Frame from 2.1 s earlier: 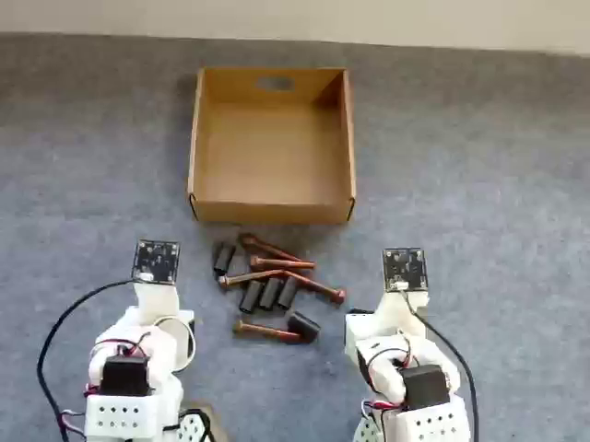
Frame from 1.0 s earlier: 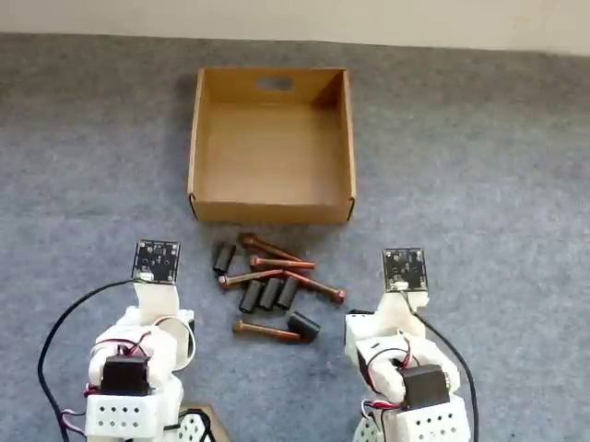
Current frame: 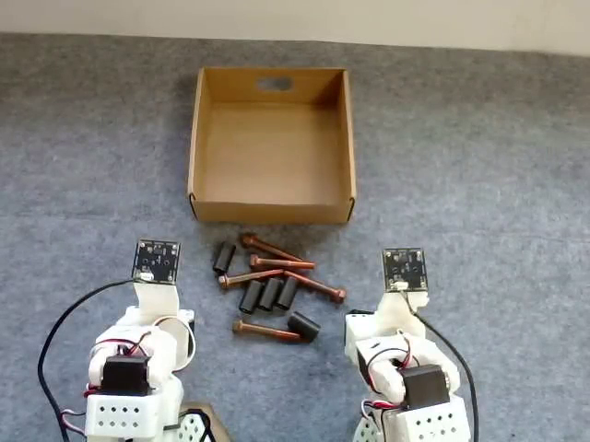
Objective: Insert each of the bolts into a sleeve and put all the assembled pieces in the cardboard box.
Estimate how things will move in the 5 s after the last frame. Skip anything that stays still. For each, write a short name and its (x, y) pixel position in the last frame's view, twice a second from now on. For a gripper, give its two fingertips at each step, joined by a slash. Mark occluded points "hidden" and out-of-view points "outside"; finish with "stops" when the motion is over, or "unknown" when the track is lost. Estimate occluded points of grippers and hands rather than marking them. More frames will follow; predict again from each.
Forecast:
right gripper: (370, 318)/(379, 317) (370, 318)/(379, 317) (370, 318)/(379, 317) (364, 318)/(373, 317) (354, 320)/(364, 317) (348, 307)/(357, 304) (353, 240)/(362, 238) (351, 198)/(361, 196) (324, 256)/(336, 248) (297, 314)/(311, 300) (294, 334)/(309, 313)

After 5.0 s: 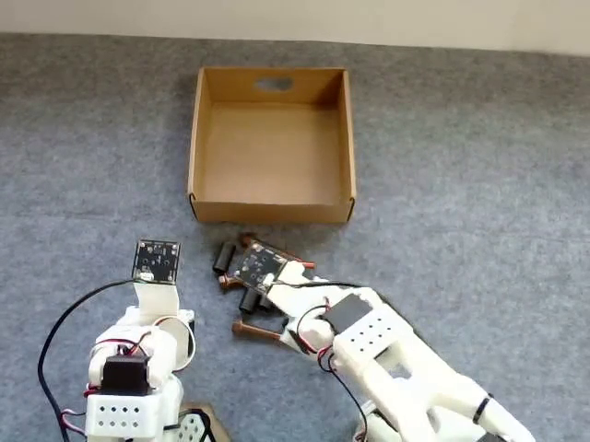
right gripper: (294, 334)/(309, 313) (296, 337)/(310, 316) (297, 337)/(309, 319) (297, 337)/(308, 319) (297, 337)/(307, 319) (296, 336)/(306, 319) (317, 316)/(331, 304) (341, 304)/(357, 295) (355, 305)/(372, 297) (366, 305)/(384, 298) (363, 302)/(380, 293)

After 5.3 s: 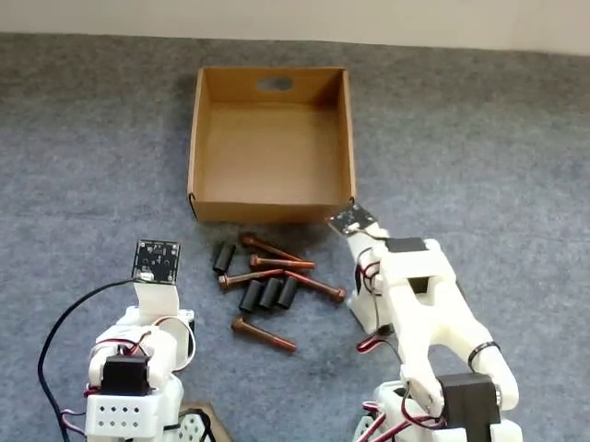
left gripper: (171, 311)/(181, 311) (171, 311)/(181, 311) (171, 311)/(181, 311) (171, 311)/(181, 311) (168, 305)/(178, 305) (149, 266)/(161, 266) (134, 218)/(152, 217) (175, 257)/(194, 261) (203, 291)/(223, 297) (220, 310)/(238, 318) (230, 316)/(249, 327)
right gripper: (361, 300)/(378, 291) (348, 283)/(366, 276) (335, 266)/(354, 261) (335, 268)/(355, 263) stops

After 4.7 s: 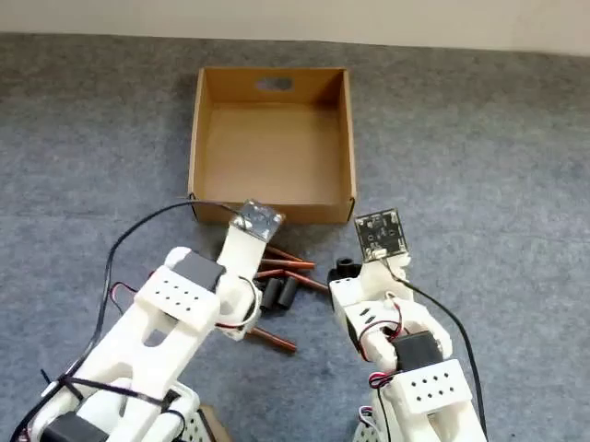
copper bolt: (264, 335) (266, 331) (266, 331) (254, 328) (224, 321) (219, 320) (219, 320) (220, 317) (216, 316) (199, 322) (192, 316)
left gripper: (228, 316)/(245, 326) (232, 316)/(251, 327) (233, 312)/(249, 326) (230, 310)/(240, 323) (193, 300)/(204, 309) (190, 303)/(205, 307) (197, 309)/(215, 308) (197, 311)/(218, 306) (191, 308)/(210, 301) (189, 304)/(203, 301) (183, 294)/(198, 294)

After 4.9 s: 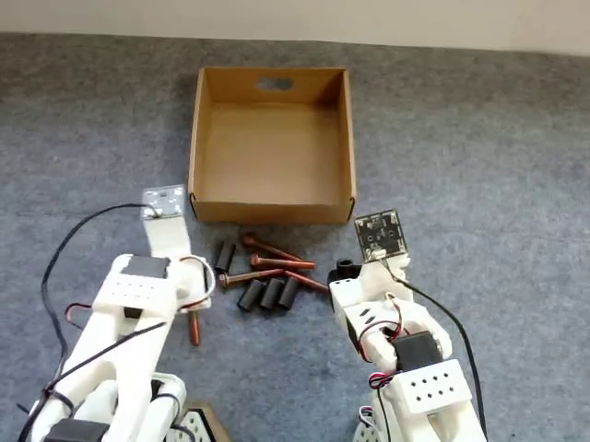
black sleeve: (345, 269) (345, 269) (345, 269) (345, 268) (345, 263) (345, 254) (345, 246) hidden hidden (350, 204) (350, 206)
copper bolt: (193, 316) (191, 316) (192, 315) (187, 303) (209, 270) (254, 228) (298, 186) (325, 177) (342, 172) (339, 161) (345, 170)
left gripper: (183, 295)/(198, 295) (180, 294)/(198, 291) (184, 295)/(198, 294) (179, 283)/(192, 281) (199, 250)/(214, 248) (239, 210)/(258, 206) (280, 169)/(301, 165) (311, 158)/(336, 158) (330, 150)/(358, 154) (325, 135)/(354, 138) (335, 143)/(360, 149)
right gripper: (336, 272)/(355, 267) (336, 272)/(355, 267) (336, 272)/(355, 267) (336, 271)/(355, 266) (335, 264)/(355, 260) (334, 254)/(356, 249) (334, 243)/(357, 239) (336, 221)/(359, 215) (337, 200)/(361, 194) stops

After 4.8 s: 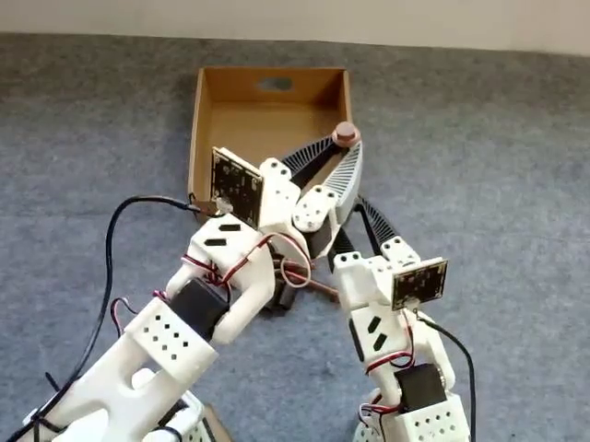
black sleeve: (350, 205) (350, 208) hidden hidden hidden (347, 209) (347, 210) (356, 200) (352, 163) (325, 144) hidden
copper bolt: (345, 165) (346, 178) (350, 196) (349, 204) (348, 212) (345, 218) (345, 219) (353, 209) (350, 172) (324, 153) (317, 155)
left gripper: (334, 137)/(360, 143) (336, 153)/(360, 158) (345, 168)/(368, 180) (343, 177)/(367, 192) (329, 187)/(355, 204) (254, 206)/(282, 217) (159, 224)/(179, 224) (161, 229)/(181, 228) (155, 233)/(174, 232) (145, 239)/(164, 237) (141, 239)/(160, 237)
right gripper: (336, 202)/(360, 197) (336, 204)/(360, 200) (336, 204)/(360, 200) (335, 204)/(360, 200) (334, 204)/(360, 200) (334, 204)/(360, 201) (334, 206)/(360, 202) (342, 195)/(370, 191) (339, 161)/(366, 156) (315, 146)/(336, 142) (307, 150)/(326, 146)

